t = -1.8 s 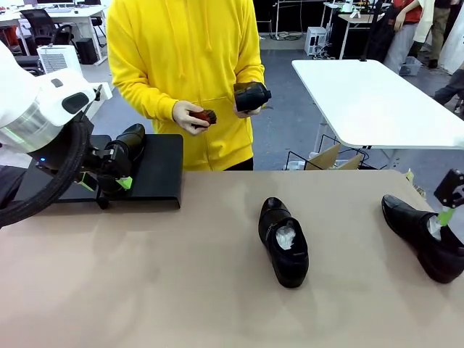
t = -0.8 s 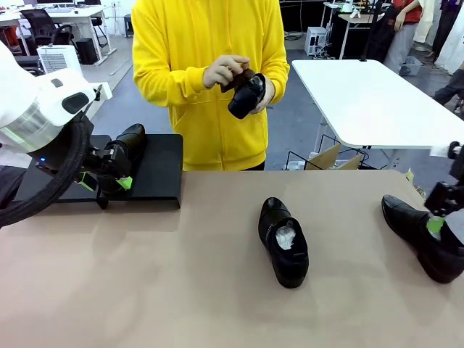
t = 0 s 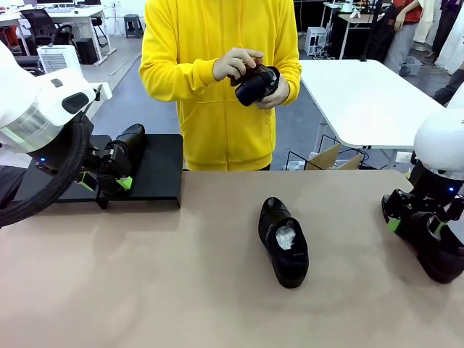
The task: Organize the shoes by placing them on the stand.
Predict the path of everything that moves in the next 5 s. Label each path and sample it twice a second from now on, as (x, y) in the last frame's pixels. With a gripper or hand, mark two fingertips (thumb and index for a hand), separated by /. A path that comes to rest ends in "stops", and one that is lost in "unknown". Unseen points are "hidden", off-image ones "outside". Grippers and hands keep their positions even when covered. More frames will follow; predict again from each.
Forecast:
black leather shoe: (426, 239) (426, 239) (426, 239) (426, 239) (426, 239) (428, 228) (402, 222) (403, 217) (344, 192) (259, 202) (234, 224)
black leather shoe: (257, 86) (264, 83) (266, 83) (262, 89) (263, 90) (266, 88) (263, 83) (270, 78) (271, 81) (263, 92) (267, 102)
brown shoe brush: (246, 73) (244, 75) (245, 77) (247, 78) (246, 85) (249, 84) (249, 70) (249, 74) (251, 75) (251, 72) (256, 89)
hand on the left: (263, 54)/(256, 66) (260, 57)/(253, 68) (259, 59)/(252, 70) (262, 59)/(254, 70) (260, 67)/(252, 78) (261, 67)/(252, 80) (266, 54)/(259, 67) (260, 59)/(252, 73) (261, 61)/(254, 74) (261, 67)/(252, 78) (270, 89)/(258, 93)
hand on the right: (279, 78)/(262, 101) (284, 81)/(263, 100) (286, 83)/(264, 101) (282, 81)/(265, 107) (283, 81)/(266, 108) (287, 83)/(266, 107) (287, 77)/(267, 98) (291, 80)/(270, 95) (288, 81)/(278, 96) (275, 85)/(273, 102) (275, 86)/(278, 104)
robot's left gripper: (128, 184)/(97, 185) (128, 184)/(97, 185) (128, 184)/(97, 185) (128, 184)/(97, 185) (128, 184)/(97, 185) (128, 184)/(97, 185) (128, 184)/(97, 185) (128, 184)/(97, 185) (128, 184)/(97, 185) (90, 168)/(56, 171) (84, 165)/(50, 169)
robot's right gripper: (430, 232)/(392, 228) (431, 238)/(392, 235) (427, 244)/(393, 242) (424, 246)/(408, 245) (418, 245)/(415, 245) (417, 234)/(413, 234) (390, 231)/(387, 231) (397, 230)/(393, 230) (331, 198)/(328, 198) (243, 209)/(240, 209) (221, 229)/(218, 229)

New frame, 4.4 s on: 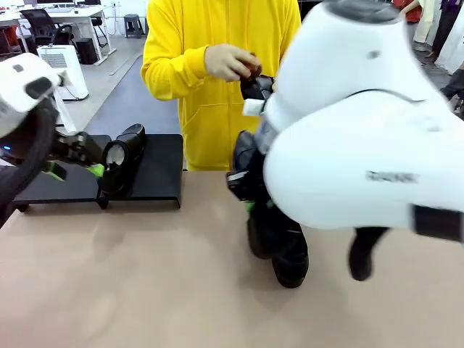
black leather shoe: (264, 197) (239, 220) (217, 241) (211, 250) stops
black leather shoe: (262, 91) (266, 100) (270, 107) (271, 109) (269, 112) (269, 114) (267, 116) (266, 117) hidden (275, 102) (276, 92)
brown shoe brush: (249, 69) (255, 86) (261, 100) (266, 99) (267, 98) (267, 103) (265, 107) (264, 109) hidden (257, 113) (254, 95)
hand on the left: (259, 62)/(250, 75) (268, 85)/(257, 90) (278, 102)/(265, 102) (283, 95)/(271, 101) (281, 92)/(269, 100) (282, 98)/(270, 105) (282, 106)/(272, 111) (283, 112)/(273, 115) outside (266, 107)/(260, 119) (260, 83)/(263, 101)
hand on the right: (276, 85)/(272, 102) (275, 86)/(277, 104) (276, 86)/(281, 106) (280, 86)/(285, 108) (281, 88)/(290, 113) (280, 89)/(290, 113) (276, 91)/(285, 114) (274, 92)/(283, 115) outside (281, 83)/(290, 111) (281, 77)/(290, 105)
robot's left gripper: (101, 172)/(68, 175) (82, 163)/(47, 167) (86, 166)/(52, 170) (86, 166)/(52, 170) (86, 166)/(52, 170) (86, 166)/(52, 170) (86, 166)/(52, 170) (86, 166)/(52, 170) (86, 166)/(52, 169) (86, 166)/(52, 169) (119, 201)/(85, 207)
robot's right gripper: (254, 207)/(251, 206) (226, 223)/(223, 223) (206, 244)/(203, 244) (209, 245)/(191, 244) (211, 243)/(174, 241) (215, 243)/(175, 240) (214, 243)/(175, 240) (211, 240)/(170, 242) (241, 199)/(194, 218) (399, 171)/(345, 187) (417, 182)/(361, 196)

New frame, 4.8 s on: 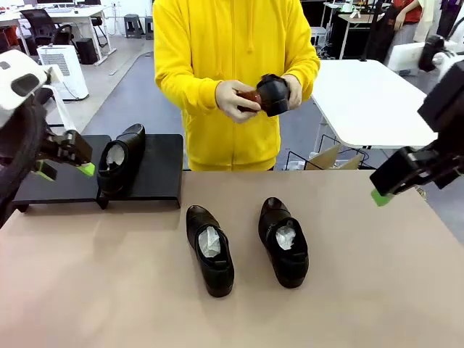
black leather shoe: (211, 251) (211, 251) (211, 251) (211, 251) (211, 251) (211, 251) (211, 251) (212, 251) (208, 248) (176, 207) (161, 189)
black leather shoe: (273, 95) (281, 87) (289, 79) (297, 74) (303, 82) (300, 87) (296, 89) (294, 94) (294, 97) (300, 97) (307, 98)
brown shoe brush: (251, 101) (259, 87) (267, 73) (273, 64) (268, 69) (264, 74) (266, 81) (276, 81) (282, 80) (275, 84) (268, 92)
hand on the left: (255, 89)/(260, 108) (266, 74)/(267, 92) (277, 59)/(274, 75) (285, 48)/(279, 63) (283, 50)/(277, 63) (283, 57)/(277, 66) (287, 65)/(280, 74) (297, 64)/(289, 73) (302, 62)/(294, 72) (295, 65)/(287, 75) (287, 73)/(279, 84)
hand on the right: (283, 77)/(291, 107) (279, 77)/(289, 103) (274, 78)/(286, 100) (272, 79)/(286, 98) (283, 78)/(290, 100) (294, 73)/(286, 105) (299, 74)/(290, 114) (306, 73)/(293, 115) (311, 75)/(294, 116) (304, 81)/(294, 116) (305, 84)/(301, 117)
robot's left gripper: (94, 175)/(60, 178) (156, 229)/(124, 242) (182, 220)/(152, 234) (197, 246)/(166, 259) (205, 246)/(177, 260) (207, 250)/(180, 264) (209, 256)/(190, 265) (202, 261)/(199, 262) (203, 264)/(201, 265) (164, 218)/(161, 218) (144, 195)/(142, 195)
robot's right gripper: (431, 184)/(375, 197) (411, 178)/(355, 192) stops

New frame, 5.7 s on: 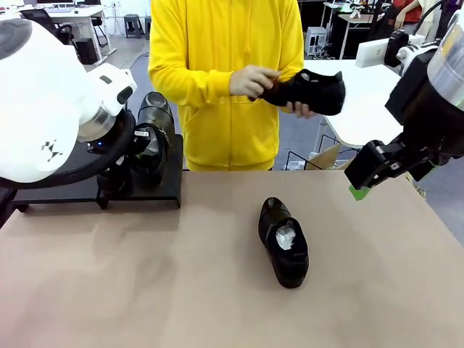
black leather shoe: (153, 139) (158, 146) (157, 146) (158, 150) (157, 159) stops
black leather shoe: (304, 92) (304, 78) (312, 70) (313, 75) (310, 97) (293, 102) (286, 103) (288, 98) (290, 93) (291, 89) (287, 92)
brown shoe brush: (263, 90) (282, 78) (278, 75) (274, 79) (255, 102) (270, 92) (285, 84) (282, 83) (280, 83) (277, 82) (272, 83)
hand on the left: (279, 74)/(272, 86) (294, 71)/(287, 86) (281, 65)/(289, 78) (277, 67)/(283, 80) (270, 88)/(262, 99) (289, 73)/(281, 83) (306, 65)/(297, 74) (300, 67)/(292, 78) (294, 69)/(286, 82) (288, 70)/(280, 85) (284, 68)/(276, 82)
hand on the right: (297, 80)/(289, 109) (281, 93)/(291, 101) (293, 90)/(303, 81) (291, 90)/(299, 87) (307, 84)/(307, 118) (299, 80)/(296, 119) (301, 80)/(297, 117) (289, 87)/(289, 113) (278, 95)/(282, 108) (270, 100)/(276, 105) (275, 95)/(276, 109)
robot's left gripper: (139, 156)/(137, 156) (144, 158)/(143, 158) (146, 157)/(144, 157) (147, 161)/(145, 161) (147, 162)/(142, 162) (155, 154)/(136, 156) (160, 153)/(132, 157) (159, 153)/(132, 157) (170, 156)/(142, 159) (193, 187)/(163, 190) (134, 193)/(102, 196)

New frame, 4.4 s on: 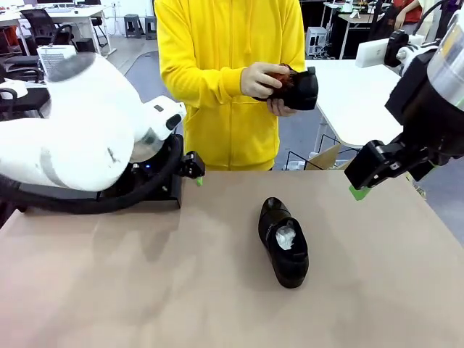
black leather shoe: (291, 88) (288, 92) (284, 95) (286, 103) (284, 105) (277, 98) (285, 100) (271, 103) (276, 117) (297, 138) hidden
brown shoe brush: (278, 82) (273, 83) (268, 84) (262, 95) (277, 87) (277, 78) (232, 107) (207, 116) (206, 121) (217, 125) (221, 126)
hand on the left: (289, 70)/(281, 86) (285, 69)/(277, 83) (281, 67)/(272, 80) (273, 74)/(268, 86) (294, 67)/(286, 78) (298, 62)/(289, 75) (237, 97)/(240, 113) (209, 108)/(215, 124) (207, 113)/(213, 129) (218, 117)/(224, 133) (222, 119)/(225, 136)
hand on the right: (269, 101)/(276, 104) (274, 96)/(276, 108) (279, 91)/(277, 112) outside outside (289, 102)/(283, 114) (286, 86)/(276, 113) (275, 86)/(262, 113) (280, 101)/(275, 123) (298, 124)/(307, 138) outside
robot's left gripper: (199, 182)/(169, 185) (137, 194)/(105, 197) stops
robot's right gripper: (412, 177)/(356, 191) (412, 177)/(356, 191) (405, 189)/(351, 211) (344, 222)/(304, 254) (315, 200)/(277, 214) (319, 208)/(281, 224) (340, 206)/(303, 211) (336, 217)/(300, 218) (331, 237)/(297, 238) (322, 240)/(287, 241) (323, 255)/(276, 258)

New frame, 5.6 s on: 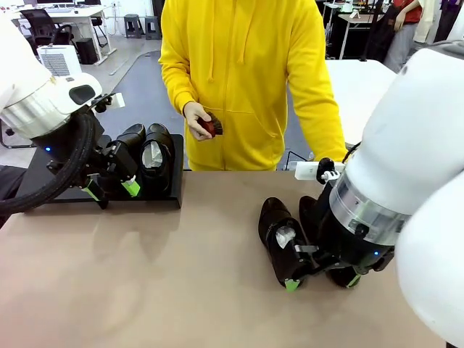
brown shoe brush: (210, 125) (210, 126) (210, 125) (209, 123) (208, 122) (213, 121) (220, 121) stops
hand on the left: (210, 119)/(211, 136) (211, 120)/(213, 137) (210, 119)/(214, 137) (209, 118)/(213, 135) (208, 117)/(213, 133) (213, 116)/(217, 132) (220, 115)/(223, 131) stops
hand on the right: (329, 204)/(348, 222) (325, 193)/(341, 209) (309, 182)/(322, 196) (290, 174)/(300, 185) (270, 166)/(278, 174) (266, 164)/(274, 171) (272, 165)/(280, 172) stops
robot's right gripper: (344, 281)/(291, 284) (347, 277)/(294, 278) (345, 280)/(293, 282) (351, 256)/(302, 251) (347, 227)/(307, 225) (329, 233)/(305, 233) (322, 235)/(300, 235) (318, 237)/(297, 237) (312, 241)/(292, 243) (310, 243)/(289, 245) (298, 245)/(293, 246)

